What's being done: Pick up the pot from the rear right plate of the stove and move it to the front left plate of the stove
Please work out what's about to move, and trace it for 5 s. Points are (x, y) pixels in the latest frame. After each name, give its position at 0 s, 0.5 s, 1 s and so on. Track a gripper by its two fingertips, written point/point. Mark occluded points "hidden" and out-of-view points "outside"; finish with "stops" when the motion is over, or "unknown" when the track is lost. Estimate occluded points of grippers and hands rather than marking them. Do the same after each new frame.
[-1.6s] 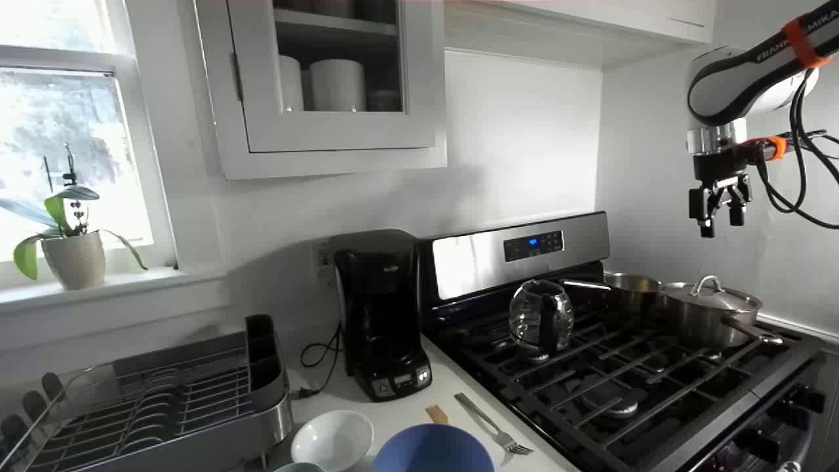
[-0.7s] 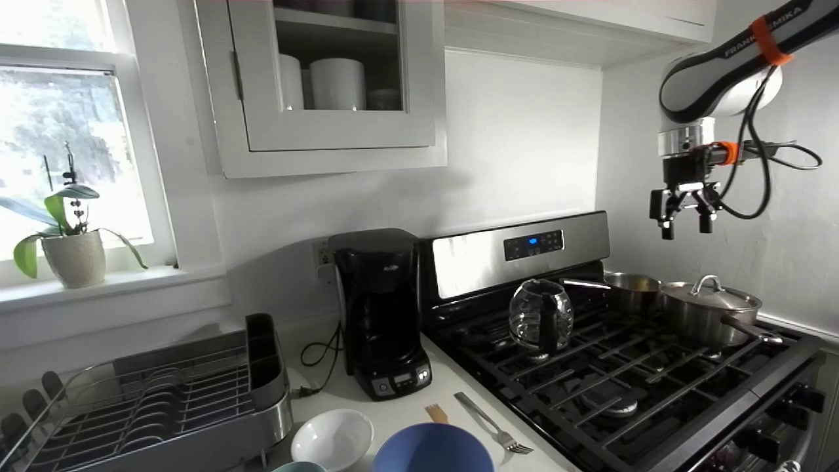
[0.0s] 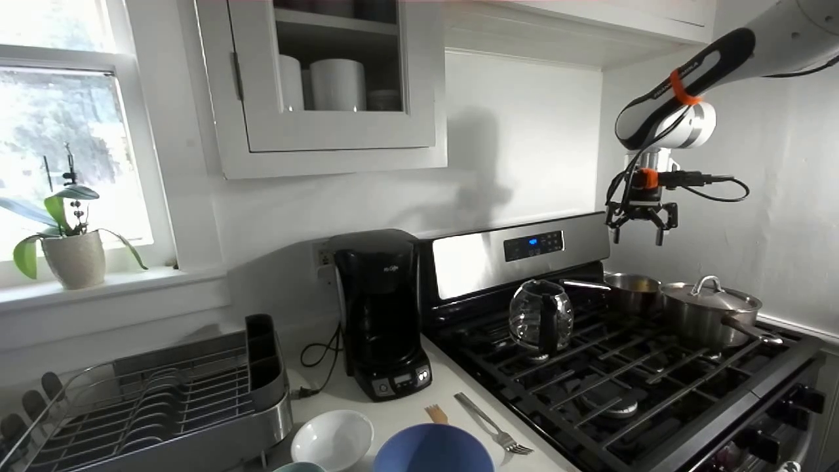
gripper: (659, 245)/(619, 244) (643, 251)/(607, 247) (638, 256)/(603, 251) (627, 272)/(594, 268) (616, 278)/(587, 274) (613, 278)/(591, 276) (608, 281)/(597, 279) (613, 282)/(598, 280) (609, 283)/(605, 282) (610, 279)/(607, 279) (607, 270)/(604, 270)

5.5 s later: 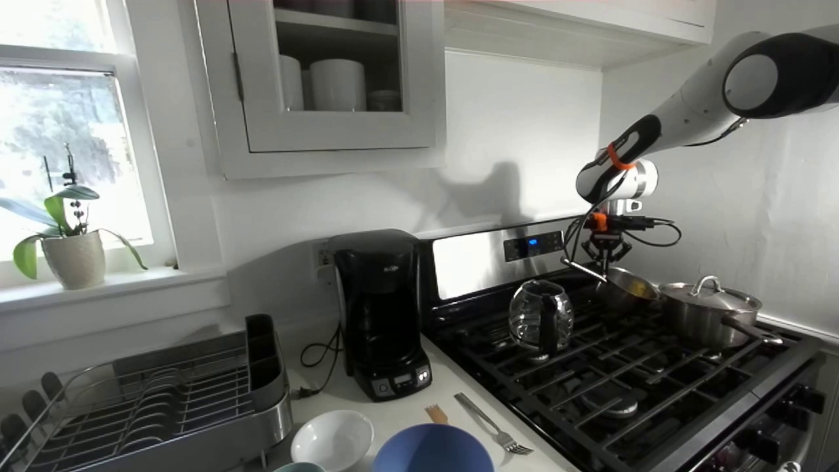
small steel saucepan: (624, 290) (622, 293) (621, 294) (620, 295) (620, 295) (621, 295) (622, 293) (619, 285) (621, 279) (628, 273) (632, 274)
gripper: (607, 273)/(605, 273) (603, 276)/(600, 276) (604, 282)/(595, 281) (607, 283)/(591, 281) (608, 284)/(587, 281) (605, 288)/(593, 287) (600, 285)/(596, 284) (600, 271)/(598, 271) (603, 267)/(601, 267) (610, 256)/(607, 256) (612, 260)/(609, 260)

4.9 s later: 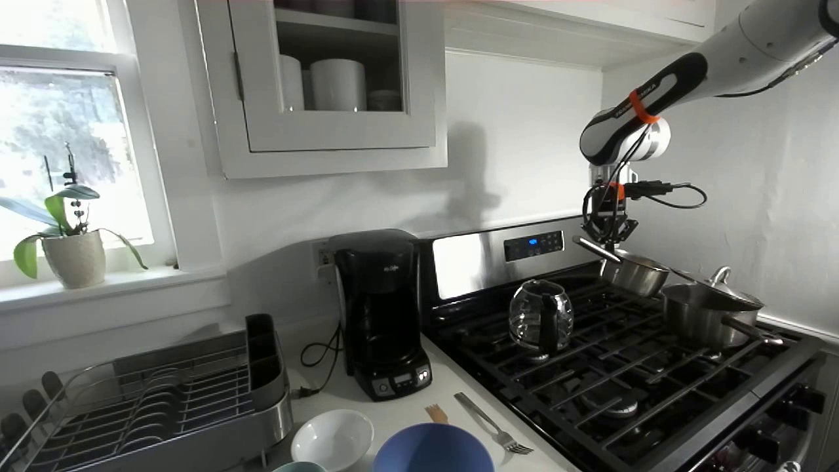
small steel saucepan: (632, 273) (633, 277) (629, 282) (621, 284) (613, 286) (605, 286) (619, 262) (656, 255) (698, 262) (703, 273) (701, 299)
gripper: (611, 258)/(609, 258) (613, 262)/(610, 263) (612, 265)/(609, 265) (606, 274)/(604, 274) (605, 276)/(603, 276) (592, 268)/(590, 268) (599, 242)/(596, 242) (636, 238)/(634, 239) (682, 253)/(679, 254) (685, 256)/(683, 257) (674, 292)/(672, 294)

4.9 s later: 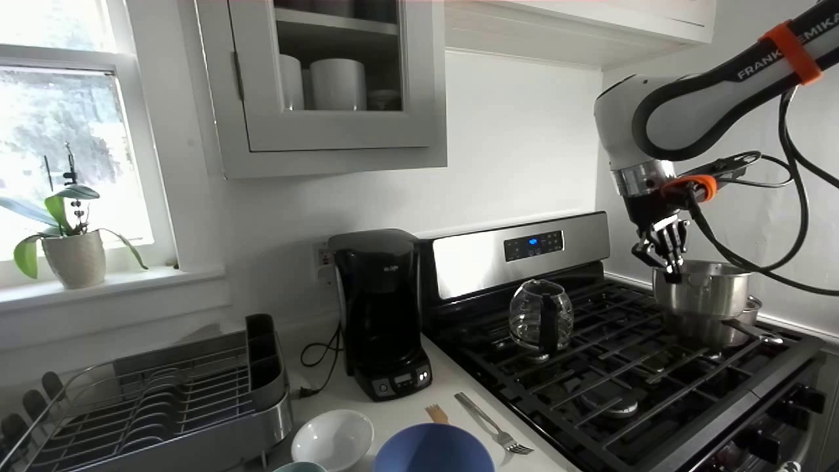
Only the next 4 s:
small steel saucepan: (701, 288) (699, 327) (677, 354) (654, 360) (644, 359) (631, 362) stops
gripper: (676, 278)/(673, 280) (672, 318)/(669, 320) (647, 345)/(645, 347) (624, 349)/(621, 351) (614, 351)/(611, 353) (600, 353)/(597, 354) (596, 355)/(591, 358) (594, 346)/(572, 361) (603, 294)/(582, 315)

